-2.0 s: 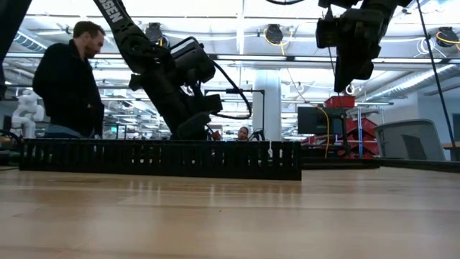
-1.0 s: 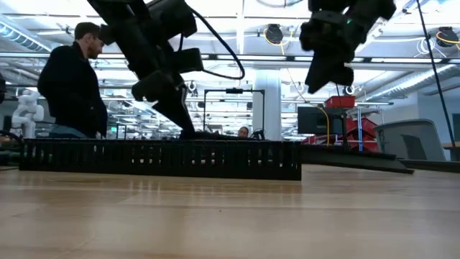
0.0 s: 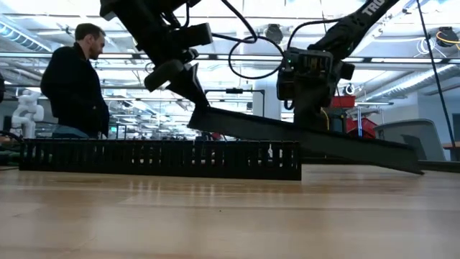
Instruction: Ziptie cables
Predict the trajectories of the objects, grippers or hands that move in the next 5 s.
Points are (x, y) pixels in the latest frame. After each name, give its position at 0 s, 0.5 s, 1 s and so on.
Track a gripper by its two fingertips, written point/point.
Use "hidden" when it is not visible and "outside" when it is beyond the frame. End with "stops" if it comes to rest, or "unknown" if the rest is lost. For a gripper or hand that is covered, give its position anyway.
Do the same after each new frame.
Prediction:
long black cable duct cover: (305, 140) (341, 163) (345, 168) (348, 174) (349, 175) (347, 156) (344, 110) (331, 88) (305, 82) (288, 76) (279, 71)
robot's left gripper: (206, 106)/(206, 106) (214, 96)/(214, 96) (195, 113)/(195, 113) (190, 122)/(190, 122) (190, 123)/(190, 123) (199, 108)/(199, 108) (211, 59)/(211, 59) (198, 68)/(198, 67) (191, 49)/(194, 32) stops
robot's right gripper: (293, 115)/(294, 133) (292, 116)/(291, 125) (315, 149)/(317, 155) (299, 151)/(310, 155) (317, 193)/(325, 191) (325, 168)/(325, 168) (340, 114)/(340, 114) (316, 85)/(316, 85) (293, 80)/(293, 80) (280, 72)/(280, 72) (271, 67)/(271, 67)

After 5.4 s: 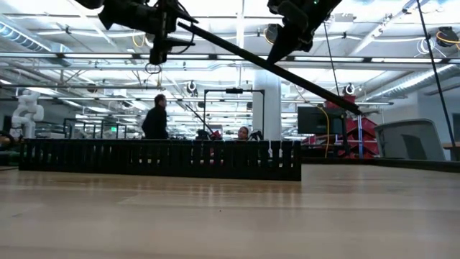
long black cable duct cover: (271, 67) (271, 68) (270, 69) (265, 76) (246, 92) (231, 95) (240, 91) (245, 89) (245, 89) (247, 86) (249, 81)
robot's left gripper: (195, 43)/(199, 23) (205, 36)/(208, 14) (206, 34)/(206, 31) (202, 50)/(202, 50) (189, 66)/(189, 66) (192, 52)/(192, 52) (192, 48)/(192, 48) (204, 44)/(204, 44) (205, 46)/(205, 46) (205, 46)/(205, 46) (210, 42)/(210, 42)
robot's right gripper: (267, 65)/(267, 65) (267, 66)/(267, 66) (267, 66)/(267, 66) (257, 54)/(259, 57) (246, 30)/(253, 46) (251, 23)/(255, 43) (255, 23)/(258, 45) (259, 45)/(262, 66) (248, 56)/(248, 65) (240, 77)/(241, 79) (229, 61)/(229, 71)

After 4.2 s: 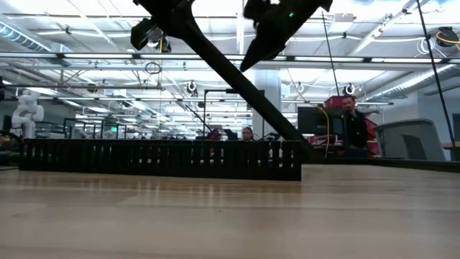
long black cable duct cover: (246, 89) (248, 84) (250, 78) (252, 77) (255, 78) (257, 81) (257, 82) (255, 86) (257, 88) (271, 94) (309, 115)
robot's left gripper: (206, 45)/(206, 45) (206, 47)/(206, 47) (210, 40)/(210, 40) (213, 33)/(213, 33) (212, 33)/(212, 33) (213, 33)/(211, 34) (213, 33)/(211, 35) (216, 27)/(213, 31) (222, 9)/(216, 19) (219, 9)/(214, 20) outside/(197, 2)
robot's right gripper: (241, 66)/(241, 71) (235, 65)/(236, 72) (229, 61)/(229, 71) (231, 63)/(231, 73) (231, 62)/(230, 71) (230, 61)/(228, 69) (230, 61)/(228, 68) (228, 60)/(227, 66) (228, 61)/(227, 65) (230, 67)/(230, 67) (266, 92)/(266, 93)

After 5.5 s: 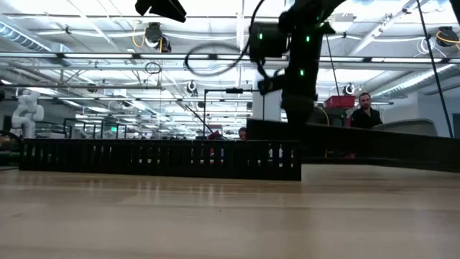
long black cable duct cover: (356, 142) (363, 159) (363, 163) (363, 169) stops
robot's left gripper: (187, 15)/(186, 21) (184, 16)/(185, 20) (184, 16)/(185, 20) (180, 22)/(180, 26) (153, 46)/(152, 41) (151, 89)/(153, 82) stops
robot's right gripper: (293, 136)/(293, 136) (296, 163)/(295, 161) (292, 177)/(293, 170) (299, 171)/(297, 165) (274, 138)/(281, 144) (265, 158)/(270, 161) (268, 164)/(269, 163) (274, 166)/(272, 163) (267, 173)/(265, 166) (256, 161)/(258, 156) (258, 161)/(258, 162)

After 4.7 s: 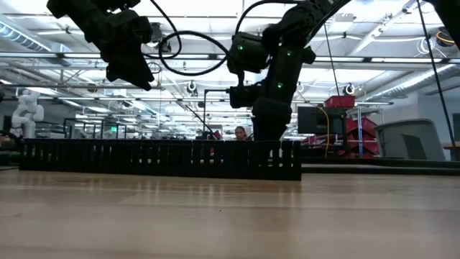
long black cable duct cover: (361, 170) (361, 170) (361, 170) (361, 170) (361, 170) (361, 170) (361, 170) (356, 166) (349, 157) (349, 152) (355, 147)
robot's left gripper: (150, 89)/(153, 81) (150, 89)/(152, 81) (150, 89)/(153, 81) (149, 89)/(153, 81) (149, 89)/(152, 81) (149, 89)/(152, 81) (149, 89)/(152, 81) (150, 89)/(152, 81) (150, 89)/(151, 82) (146, 92)/(146, 86) (146, 92)/(144, 87)
robot's right gripper: (256, 162)/(258, 160) (258, 161)/(258, 162) (259, 174)/(258, 172) (261, 180)/(259, 177) (263, 180)/(260, 177) (263, 181)/(261, 178) (264, 181)/(262, 178) (261, 167)/(259, 165) (252, 146)/(253, 147) (261, 139)/(262, 142) (270, 139)/(272, 142)

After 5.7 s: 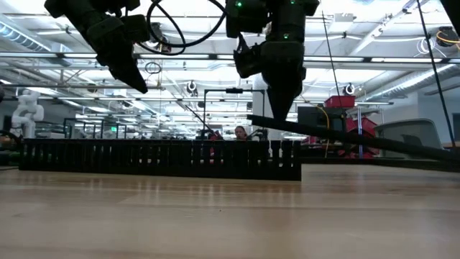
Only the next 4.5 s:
long black cable duct cover: (363, 140) (377, 136) (387, 129) (387, 132) (384, 140) (384, 140) (384, 140) (381, 141) (381, 141) (392, 137)
robot's left gripper: (146, 92)/(144, 87) (146, 92)/(144, 87) (146, 92)/(144, 87) (146, 92)/(144, 87) (148, 88)/(146, 82) (132, 87)/(125, 73) (122, 129)/(107, 124) (142, 114)/(131, 108) (143, 119)/(130, 112) (167, 108)/(151, 103)
robot's right gripper: (278, 123)/(280, 127) (293, 113)/(293, 119) (294, 106)/(294, 115) (294, 113)/(294, 121) (294, 124)/(295, 129) (294, 124)/(295, 130) (294, 125)/(295, 130) (289, 125)/(292, 130) (289, 125)/(292, 130) (296, 125)/(298, 130)

